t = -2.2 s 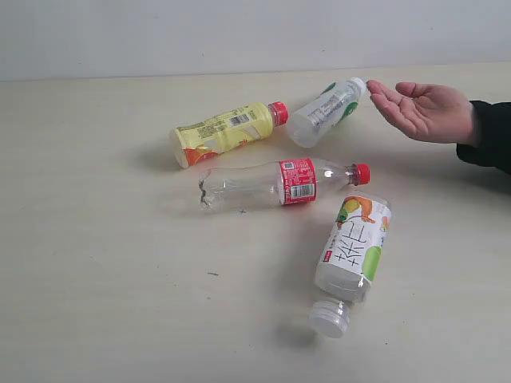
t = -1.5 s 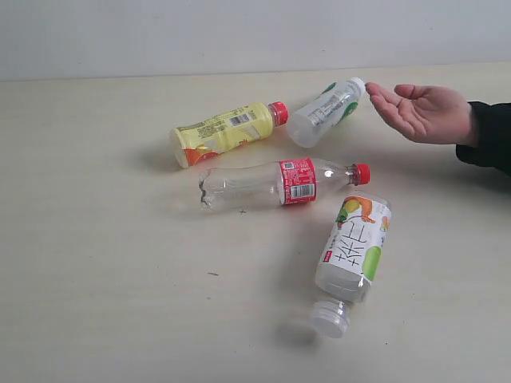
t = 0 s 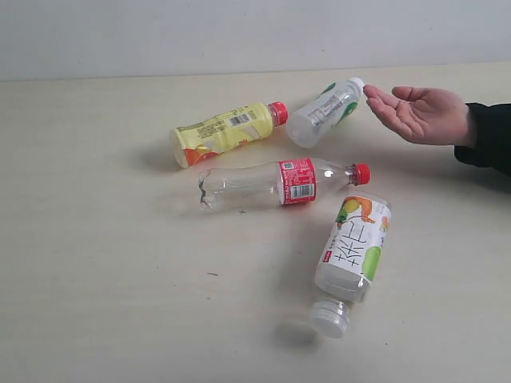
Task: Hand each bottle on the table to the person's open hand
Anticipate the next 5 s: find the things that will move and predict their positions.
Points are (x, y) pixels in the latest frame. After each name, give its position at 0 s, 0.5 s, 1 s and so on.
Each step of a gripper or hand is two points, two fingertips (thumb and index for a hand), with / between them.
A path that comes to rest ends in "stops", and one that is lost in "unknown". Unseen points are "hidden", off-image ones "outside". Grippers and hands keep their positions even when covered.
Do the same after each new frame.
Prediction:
clear cola bottle with red label: (279, 184) (279, 184) (279, 184) (281, 185) (282, 187) (282, 186) (279, 184) (274, 166) (287, 144) (338, 106) (389, 68)
person's hand: (393, 91)/(365, 88) (392, 92)/(364, 90) (392, 92)/(363, 91) (392, 92)/(363, 92) (391, 93)/(363, 93) (391, 94)/(362, 94) (390, 96)/(361, 96) stops
robot's left gripper: outside (62, 112)/(62, 112) (242, 134)/(255, 173) (259, 158)/(267, 202) (263, 167)/(271, 210) (261, 181)/(267, 218) (261, 186)/(267, 214) (243, 164)/(252, 192) (260, 144)/(274, 175) (295, 146)/(324, 173) (374, 62)/(423, 70)

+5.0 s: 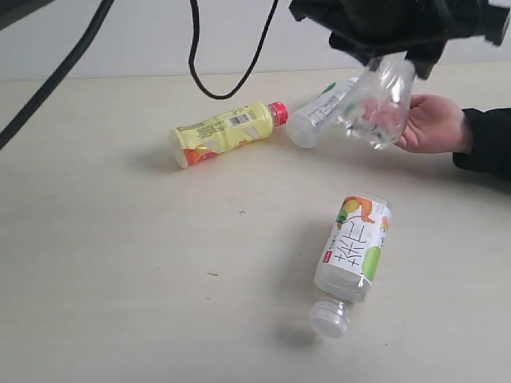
clear cola bottle with red label: (389, 68) (445, 39) (427, 61) (403, 80) (393, 88) (388, 96) (390, 103) (400, 112) (412, 117) (416, 117) hidden
person's hand: (390, 99)/(360, 100) (391, 99)/(361, 99) (391, 99)/(360, 100) (391, 99)/(360, 101) (391, 99)/(360, 102) (391, 99)/(361, 102) (392, 99)/(363, 103) (395, 99)/(369, 104) (400, 94)/(377, 103) (405, 86)/(381, 96) (400, 84)/(375, 88)
robot's left gripper: (374, 62)/(423, 70) (435, 12)/(494, 3) (413, 76)/(457, 62) (411, 102)/(442, 79) (398, 108)/(424, 85) (392, 117)/(418, 96) (392, 127)/(419, 107) (389, 133)/(428, 107) (389, 133)/(428, 107) (369, 103)/(412, 78) (326, 82)/(327, 82)

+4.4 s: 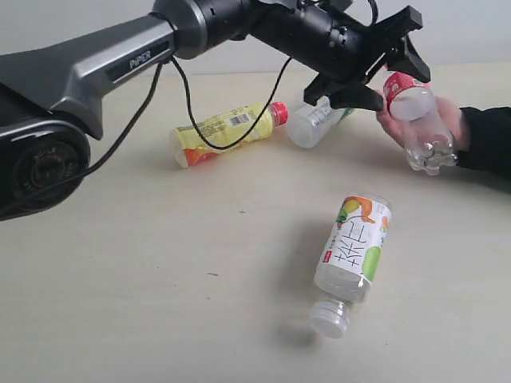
yellow bottle with red cap: (228, 133) (228, 133) (228, 133) (228, 133) (228, 133) (228, 133) (228, 133) (228, 133) (225, 133) (221, 132) (205, 82)
person's hand: (406, 86)/(382, 97) (401, 84)/(376, 90) (397, 82)/(371, 82) (385, 93)/(360, 88) (376, 105)/(352, 101) (376, 106)/(352, 104) stops
robot's left gripper: (384, 105)/(428, 78) (341, 70)/(341, 70) (219, 111)/(220, 111) (169, 62)/(170, 63) (187, 76)/(213, 115) (198, 103)/(220, 142) (203, 110)/(225, 148) (201, 125)/(222, 163) (200, 126)/(220, 163) (195, 132)/(210, 156) (177, 90)/(201, 112)

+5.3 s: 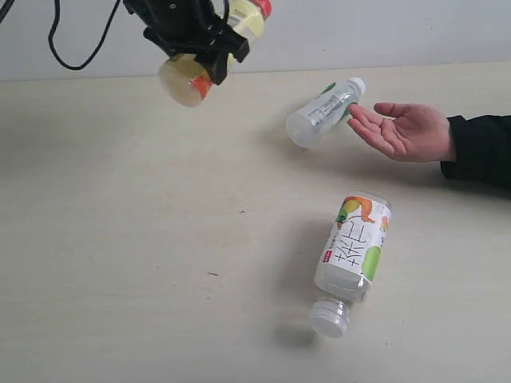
yellow bottle with red cap: (214, 49) (319, 81) (418, 86) (400, 101) (390, 112) (391, 116) (394, 119) (397, 123) (428, 114) hidden hidden
person's hand: (374, 108)/(350, 107) (374, 108)/(349, 108) (374, 108)/(349, 109) (375, 108)/(349, 110) (375, 108)/(350, 111) (376, 108)/(350, 113) (377, 108)/(351, 115) (380, 107)/(353, 118) (414, 93)/(388, 102) outside outside
robot's left gripper: (189, 65)/(223, 82) (286, 96)/(331, 113) (389, 117)/(443, 114) (390, 132)/(433, 116) (379, 147)/(418, 130) (382, 147)/(421, 130) (374, 151)/(431, 127) (368, 137)/(432, 123) (390, 121)/(392, 121) (329, 144)/(330, 144) (77, 170)/(77, 170)

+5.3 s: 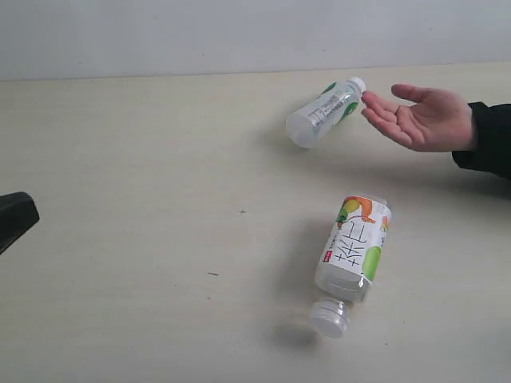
clear bottle with white fruit label: (351, 259) (351, 259) (351, 259) (351, 259) (351, 259) (351, 259) (353, 261) (360, 246) (404, 151) (467, 86) (459, 101)
person's hand: (392, 89)/(363, 95) (388, 92)/(362, 98) (387, 94)/(359, 101) (386, 96)/(357, 104) stops
robot's left gripper: (37, 205)/(38, 205) (41, 236)/(41, 236) stops
robot's right gripper: outside outside outside (485, 101)/(485, 101) (385, 191)/(407, 196) (335, 214)/(407, 235) (328, 228)/(395, 247) (337, 238)/(387, 249) (361, 126)/(418, 129) (433, 52)/(487, 48) (425, 90)/(473, 81)

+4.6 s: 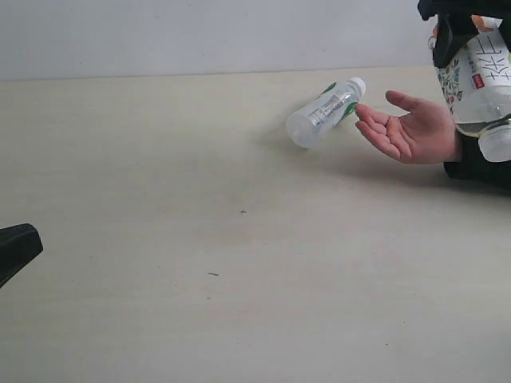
clear bottle with white fruit label: (479, 84) (455, 105) (432, 118) (420, 123) (420, 132) (422, 147) (420, 103) (407, 110) (408, 109) (406, 109) hidden
robot's right gripper: (435, 64)/(487, 58) (420, 92)/(467, 84) (394, 105)/(435, 98) (388, 106)/(428, 99) (380, 105)/(435, 97) (381, 106)/(424, 100) (378, 72)/(421, 66) (362, 73)/(401, 69) (355, 74)/(408, 68) (363, 20)/(428, 13) outside

